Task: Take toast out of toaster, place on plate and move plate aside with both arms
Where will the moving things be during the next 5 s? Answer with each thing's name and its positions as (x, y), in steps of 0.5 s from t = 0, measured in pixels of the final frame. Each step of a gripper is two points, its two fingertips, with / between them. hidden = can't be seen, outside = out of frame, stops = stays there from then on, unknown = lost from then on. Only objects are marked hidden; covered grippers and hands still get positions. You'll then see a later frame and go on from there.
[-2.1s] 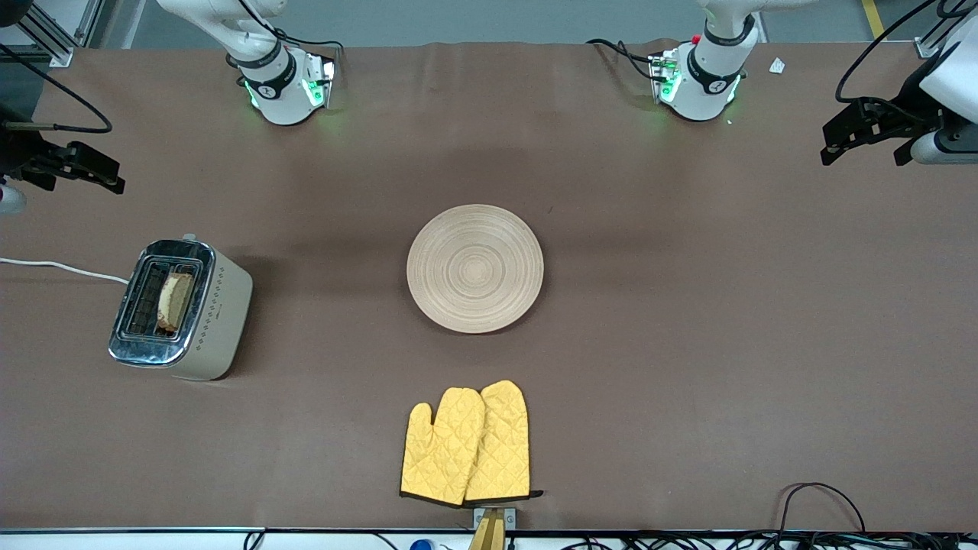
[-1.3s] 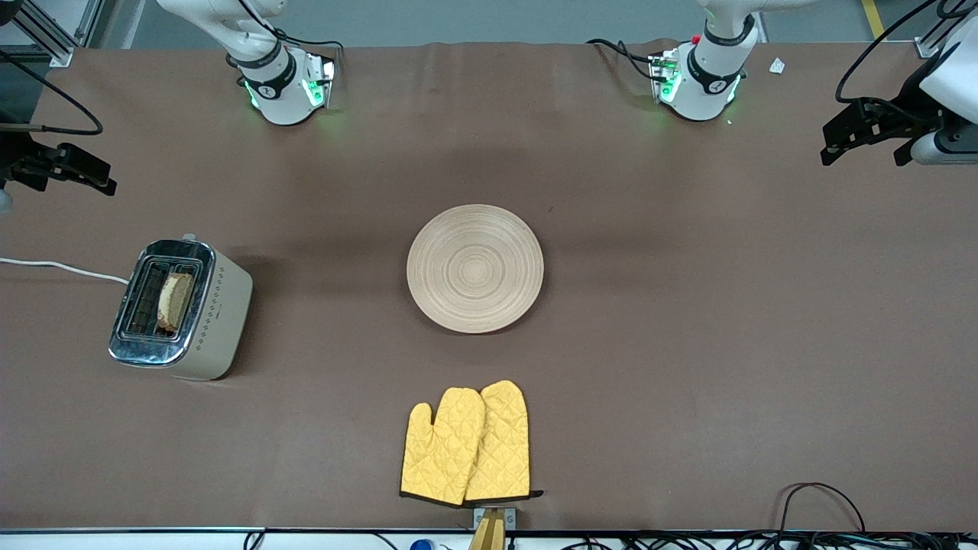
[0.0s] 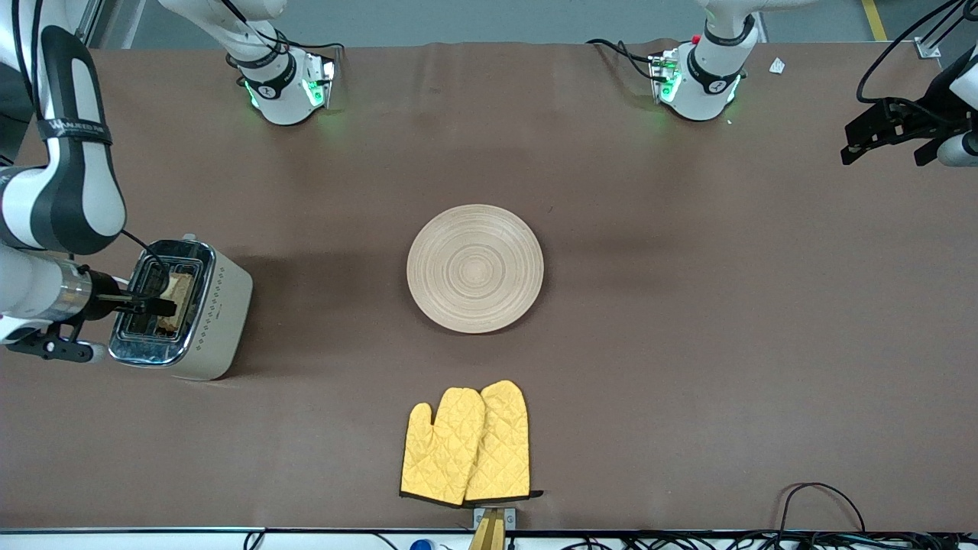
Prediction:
slice of toast: (174, 302) (174, 302) (158, 282) (137, 254) hidden hidden hidden (473, 258) (494, 262) (473, 273) (458, 273)
robot's right gripper: (122, 301)/(170, 310) (154, 302)/(182, 307) (165, 300)/(170, 301) (113, 248)/(117, 248) (206, 223)/(211, 224) (303, 240)/(308, 240) (399, 244)/(403, 244) (471, 249)/(475, 250) (489, 254)/(492, 254) (453, 280)/(456, 280) (429, 280)/(432, 279)

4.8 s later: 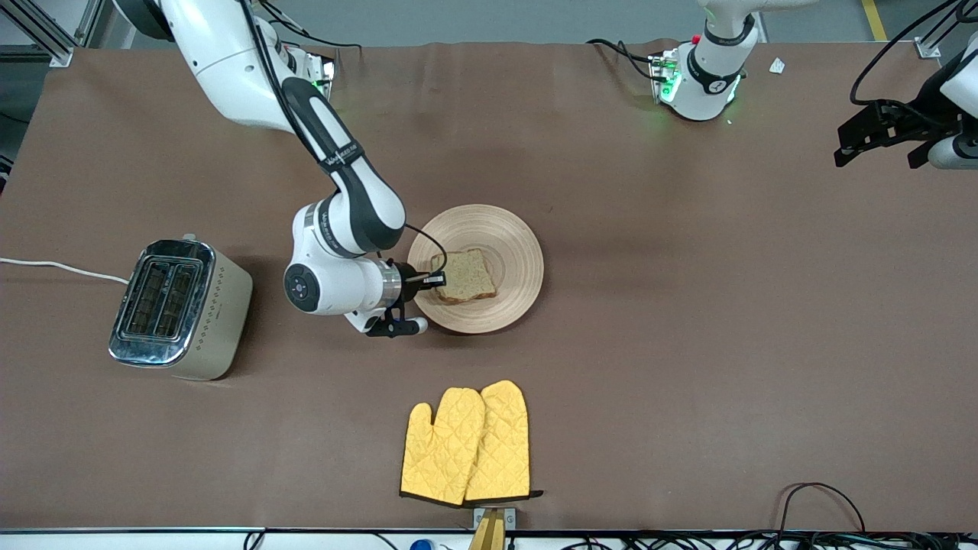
robot's left gripper: (839, 161)/(906, 163) (837, 166)/(903, 167) (831, 175)/(895, 177) (813, 191)/(873, 195) (743, 244)/(789, 250) (666, 283)/(699, 289) (628, 294)/(651, 306) (587, 290)/(604, 303) (558, 288)/(568, 302) (544, 282)/(551, 293) (538, 279)/(545, 287)
robot's right gripper: (439, 281)/(442, 280) (424, 272)/(427, 272) (414, 262)/(440, 262) (376, 255)/(411, 253) (243, 264)/(289, 261) (114, 266)/(170, 261) (22, 218)/(85, 215) (32, 185)/(95, 181) (58, 183)/(123, 179) (69, 180)/(134, 176) (69, 178)/(136, 174)

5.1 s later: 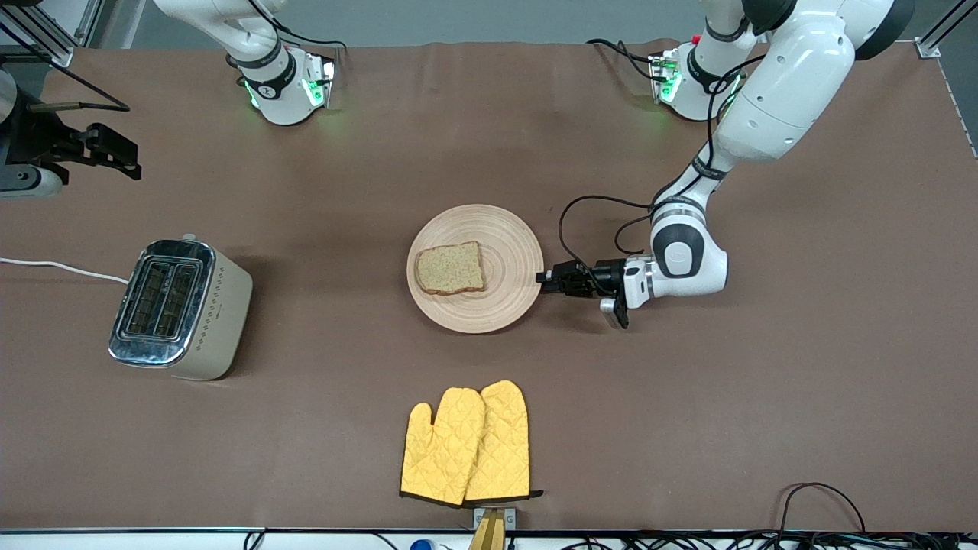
slice of toast: (451, 269) (451, 269) (451, 269) (453, 273) (471, 287) (510, 300) (598, 301) (653, 314) (700, 327) stops
round wooden plate: (475, 269) (475, 269) (475, 269) (476, 271) (494, 285) (535, 298) (626, 299) (680, 310) (726, 321) stops
robot's left gripper: (535, 278)/(541, 286) (529, 275)/(534, 281) (531, 277)/(533, 280) (533, 280)/(534, 281) (539, 289)/(541, 290) (590, 305)/(591, 306) (689, 307)/(690, 309) (778, 319)/(778, 320) (788, 320)/(789, 321) (786, 317)/(787, 319) (824, 322)/(829, 333)

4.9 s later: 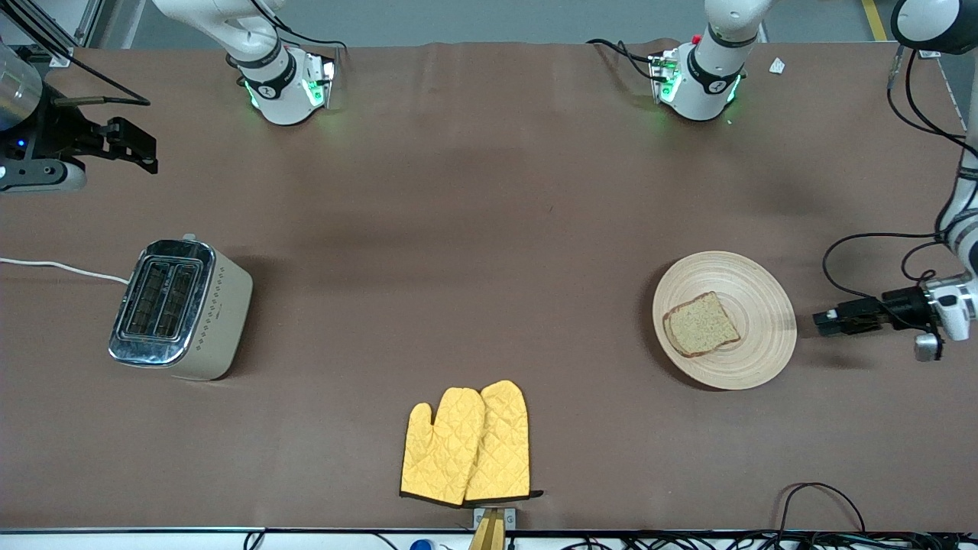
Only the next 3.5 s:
robot's left gripper: (816, 322)/(821, 331) (868, 324)/(882, 330) (885, 303)/(916, 302) (847, 260)/(895, 253) (845, 241)/(905, 234) (839, 208)/(905, 198) (816, 171)/(881, 167) (818, 160)/(883, 156)
robot's right gripper: (86, 171)/(153, 167) (85, 170)/(152, 166) (84, 169)/(151, 166) (83, 169)/(150, 166) (81, 169)/(149, 166) (61, 169)/(128, 168) (27, 169)/(94, 168) (29, 171)/(97, 170)

